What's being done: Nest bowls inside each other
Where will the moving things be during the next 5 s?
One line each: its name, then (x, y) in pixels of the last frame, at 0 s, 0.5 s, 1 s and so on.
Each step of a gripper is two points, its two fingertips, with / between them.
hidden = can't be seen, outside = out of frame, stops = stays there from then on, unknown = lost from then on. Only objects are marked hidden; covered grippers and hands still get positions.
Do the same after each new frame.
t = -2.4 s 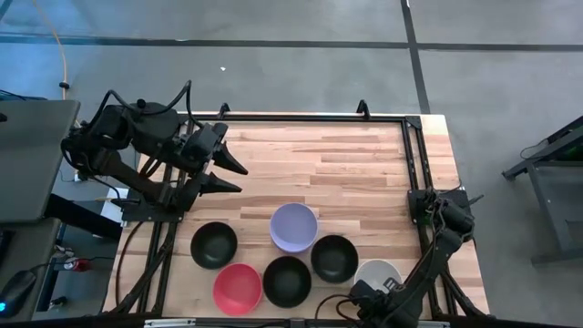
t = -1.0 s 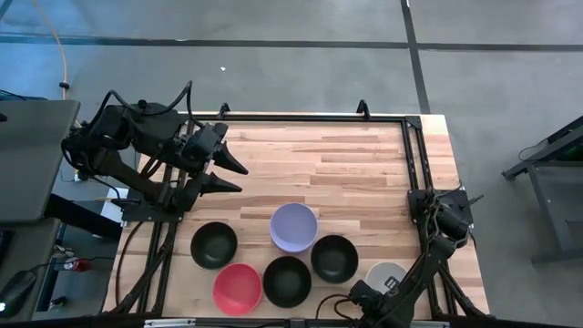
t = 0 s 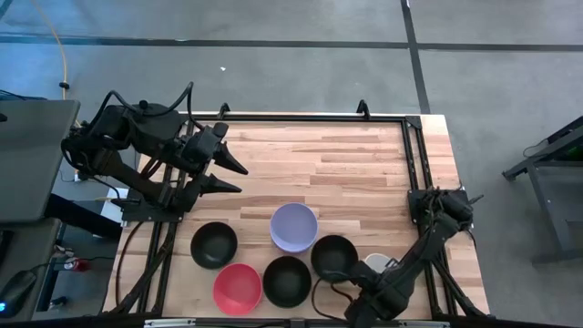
white bowl: (379, 275) (377, 277) (376, 280) (377, 285) (378, 291) (379, 294) (380, 293) (381, 293) (386, 292) (391, 292) (386, 272)
robot's right gripper: (376, 291)/(376, 291) (368, 290)/(368, 290) (367, 303)/(367, 303) (365, 312)/(365, 312) (365, 322)/(365, 322) (365, 322)/(368, 318) (366, 320)/(369, 316) (366, 322)/(369, 318) (372, 317)/(372, 317) (380, 317)/(380, 317) (383, 305)/(383, 305)

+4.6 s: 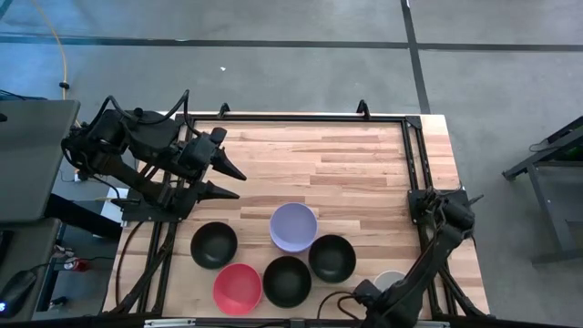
white bowl: (392, 292) (384, 267) (377, 241) (362, 219) (341, 203) (318, 205) (301, 214) (299, 220) (307, 222) (312, 225) (312, 226)
lavender bowl: (293, 227) (293, 227) (293, 227) (293, 227) (293, 227) (293, 227) (293, 227) (297, 227) (306, 227) (312, 229) (312, 230)
black bowl: (332, 259) (332, 259) (332, 259) (332, 259) (332, 259) (332, 259) (332, 259) (333, 259) (338, 262) (343, 266) (343, 267)
robot's left gripper: (246, 181)/(240, 197) (240, 173)/(236, 189) (225, 158)/(225, 173) (208, 145)/(210, 160) (208, 144)/(210, 159) (214, 147)/(216, 162) (214, 148)/(216, 162) (219, 168)/(222, 182) (221, 178)/(223, 192) (220, 183)/(221, 197) (219, 183)/(221, 197)
robot's right gripper: (381, 317)/(381, 317) (384, 298)/(384, 298) (367, 260)/(367, 260) (351, 238)/(351, 238) (335, 223)/(335, 223) (318, 226)/(318, 226) (297, 236)/(297, 236) (299, 244)/(299, 244) (301, 246)/(301, 246) (309, 250)/(309, 250) (301, 248)/(303, 240)

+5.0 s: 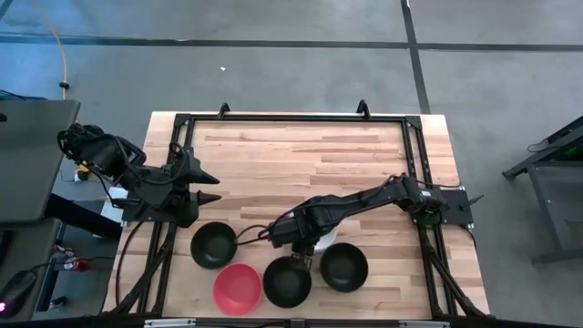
black bowl: (214, 245) (214, 245) (214, 245) (214, 245) (214, 245) (218, 240) (233, 225) (254, 206) (277, 194) (303, 209) (309, 219)
robot's left gripper: (219, 183)/(221, 197) (208, 188)/(210, 202) (208, 200)/(208, 212) (213, 216)/(212, 228) (214, 219)/(214, 228) (218, 217)/(218, 218) (226, 206)/(226, 206) (245, 188)/(245, 188) (267, 174)/(267, 174) (297, 189)/(297, 189) (302, 200)/(302, 200)
robot's right gripper: (301, 248)/(303, 240) (323, 263)/(325, 252) (337, 263)/(340, 251) (344, 267)/(348, 255) stops

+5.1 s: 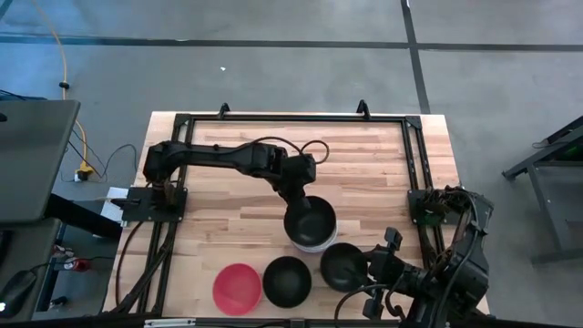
white bowl: (312, 226) (308, 217) (304, 207) (302, 203) stops
lavender bowl: (312, 230) (308, 220) (304, 210) (301, 206) stops
black bowl: (310, 221) (307, 213) (303, 205) (301, 200) stops
robot's left gripper: (302, 199)/(302, 199) (301, 197)/(301, 197) (295, 184)/(295, 184) (293, 178)/(293, 178) (292, 174)/(295, 183) (268, 159)/(271, 173) (239, 133)/(243, 147) (237, 137)/(241, 152) stops
robot's right gripper: (345, 268)/(349, 256) (345, 267)/(349, 257) (345, 267)/(349, 257) (345, 267)/(349, 257) (345, 267)/(349, 257) (366, 291)/(372, 284) (370, 274)/(378, 271) (363, 273)/(370, 271) (362, 268)/(370, 267) (362, 264)/(369, 261) (362, 260)/(364, 260)

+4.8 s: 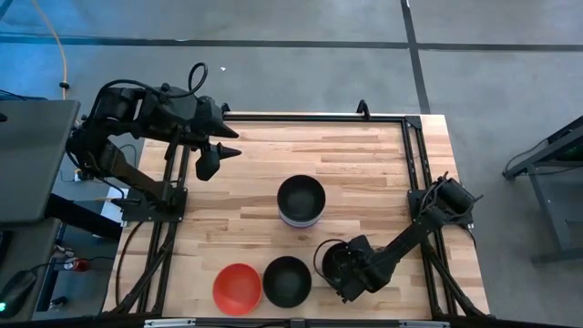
black bowl: (345, 266) (343, 260) (346, 245) (344, 212) (335, 189) (319, 184) (306, 190) (303, 194) stops
robot's left gripper: (238, 137)/(240, 153) (238, 138)/(241, 154) (240, 148)/(242, 163) (214, 124)/(216, 140) (200, 119)/(203, 134) (199, 121)/(201, 137) (190, 122)/(192, 137) (187, 122)/(189, 137) (187, 123)/(189, 138) stops
robot's right gripper: (362, 263)/(368, 261) (362, 249)/(362, 249) (363, 235)/(363, 235) (358, 197)/(358, 197) (348, 181)/(348, 181) (330, 172)/(330, 172) (317, 180)/(317, 180) (311, 180)/(311, 180) (313, 187)/(313, 187) (308, 186)/(314, 181) (313, 180)/(320, 175)

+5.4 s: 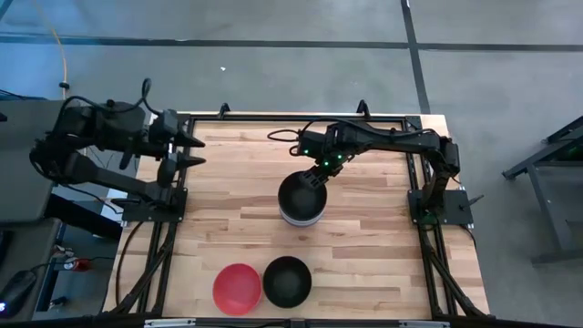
pink-red bowl: (237, 289) (237, 289) (237, 289) (237, 289) (237, 289) (237, 289) (237, 289) (237, 289) (237, 281) (242, 250) (246, 210)
robot's left gripper: (205, 145)/(205, 160) (202, 147)/(203, 160) (200, 145)/(200, 159) (200, 153)/(200, 166) (217, 201)/(215, 213) (222, 238)/(220, 249) (222, 260)/(223, 272) (224, 268)/(227, 278) (232, 260)/(232, 261) (238, 232)/(238, 232) (238, 192)/(238, 192)
robot's right gripper: (317, 180)/(322, 176) (318, 178)/(320, 177) (316, 179)/(318, 178) (320, 176)/(326, 171) (337, 204)/(341, 196) (342, 239)/(347, 230) (342, 255)/(347, 247) (340, 257)/(345, 248) (340, 255)/(345, 246) (339, 252)/(344, 243) (338, 250)/(343, 242)

